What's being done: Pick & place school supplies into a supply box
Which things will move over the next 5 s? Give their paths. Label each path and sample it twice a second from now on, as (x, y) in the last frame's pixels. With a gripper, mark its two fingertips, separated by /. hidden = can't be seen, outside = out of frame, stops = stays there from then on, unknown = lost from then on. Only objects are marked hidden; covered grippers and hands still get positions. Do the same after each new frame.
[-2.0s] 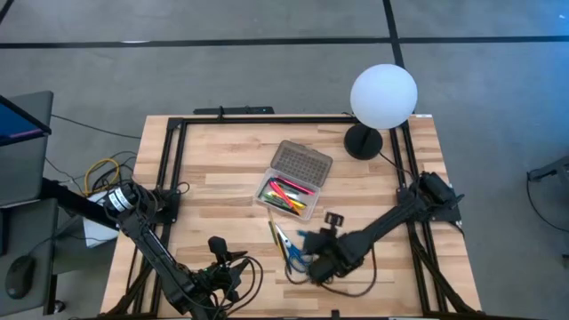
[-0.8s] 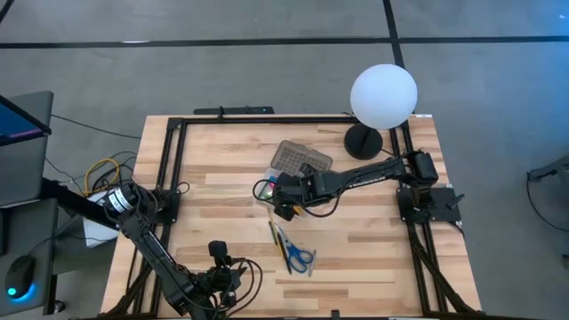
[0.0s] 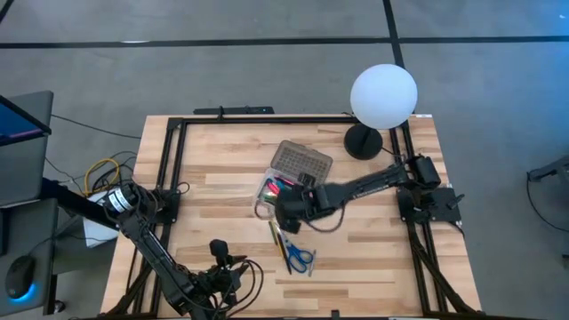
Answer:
robot's left gripper: (247, 255)/(249, 263) (256, 240)/(257, 247) (274, 236)/(272, 243) (276, 229)/(274, 236) (274, 232)/(272, 239) (267, 235)/(265, 242) (256, 239)/(255, 246) stops
robot's right gripper: (286, 203)/(290, 193) (324, 228)/(327, 220) (344, 277)/(346, 269) (355, 300)/(356, 291) (351, 297)/(352, 288) (351, 298)/(352, 289) (351, 298)/(352, 289) (351, 298)/(352, 289) (351, 298)/(352, 289) (347, 294)/(348, 285) (345, 292)/(346, 283)

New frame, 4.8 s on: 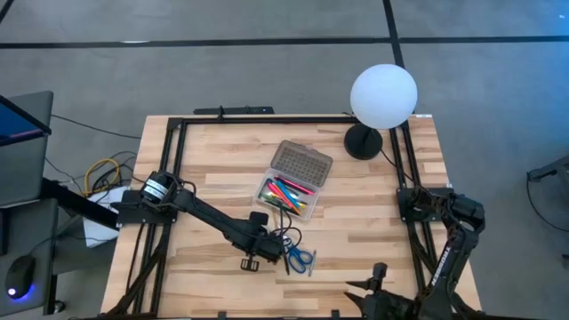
robot's left gripper: (256, 241)/(255, 244) (255, 241)/(255, 244) (256, 245)/(255, 247) (253, 253)/(253, 256) (253, 273)/(252, 275) (255, 273)/(254, 276) (256, 263)/(254, 271) (253, 258)/(251, 266) stops

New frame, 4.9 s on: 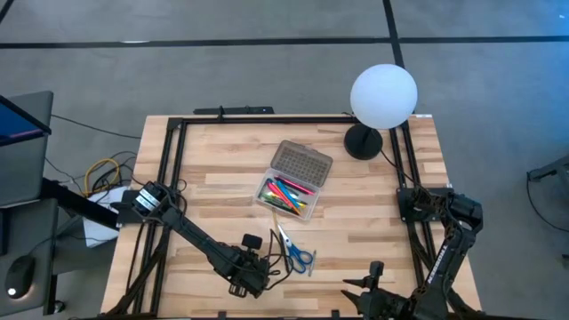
dark green pen: (270, 242) (270, 242) (271, 243) (272, 244) (275, 245) (282, 236) hidden hidden hidden hidden hidden
robot's left gripper: (254, 260)/(253, 264) (254, 261)/(253, 263) (254, 261)/(253, 263) (255, 260)/(254, 263) (259, 260)/(259, 262) (274, 242)/(274, 245) (270, 231)/(269, 236) (274, 237)/(271, 243) (268, 234)/(266, 241) stops

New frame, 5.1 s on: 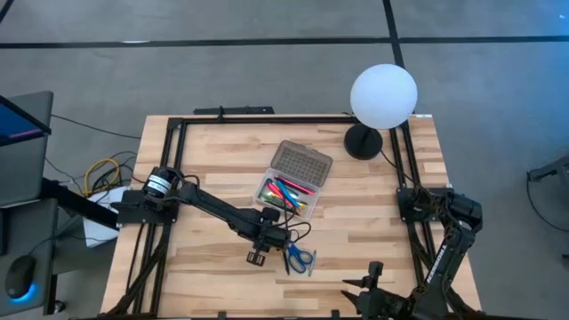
robot's left gripper: (269, 237)/(267, 242) (269, 237)/(268, 242) (269, 237)/(268, 242) (269, 239)/(269, 241) (269, 239)/(269, 241) (271, 239)/(271, 241) (274, 239)/(274, 241) (276, 230)/(276, 232) (297, 205)/(297, 207) (297, 187)/(297, 189) (296, 181)/(296, 185)

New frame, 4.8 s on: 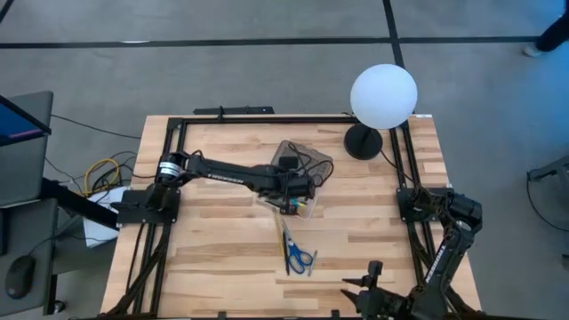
robot's left gripper: (296, 182)/(296, 185) (287, 188)/(286, 194) (267, 224)/(265, 230) (261, 263)/(261, 269) (255, 280)/(256, 286) stops
robot's right gripper: (341, 289)/(343, 280) (339, 284)/(341, 276) (322, 282)/(322, 274) (317, 279)/(315, 272) (310, 270)/(308, 263) (312, 270)/(310, 263) (317, 266)/(315, 259) (316, 263)/(315, 258) (316, 261)/(315, 256) (317, 258)/(316, 254) (318, 256)/(317, 253)

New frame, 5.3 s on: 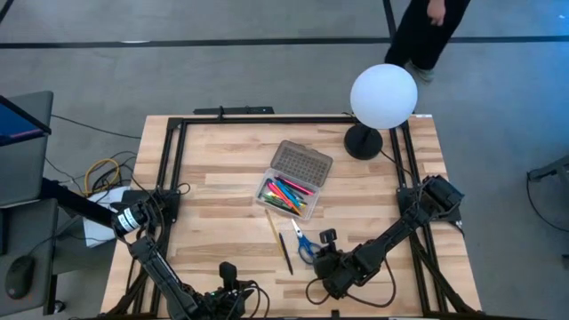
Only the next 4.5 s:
robot's left gripper: (253, 283)/(253, 289) (253, 283)/(253, 289) (253, 279)/(254, 285) (250, 283)/(250, 289) (250, 283)/(250, 290) (253, 280)/(253, 286) (265, 262)/(265, 268) (271, 247)/(270, 252) (275, 232)/(273, 237) (277, 225)/(274, 230)
robot's right gripper: (317, 255)/(317, 253) (316, 248)/(316, 248) (295, 223)/(295, 223) (283, 190)/(283, 189) (282, 191)/(283, 186) (292, 215)/(292, 208) (333, 250)/(333, 242) (373, 287)/(372, 278) (377, 294)/(376, 285) (377, 298)/(376, 289)

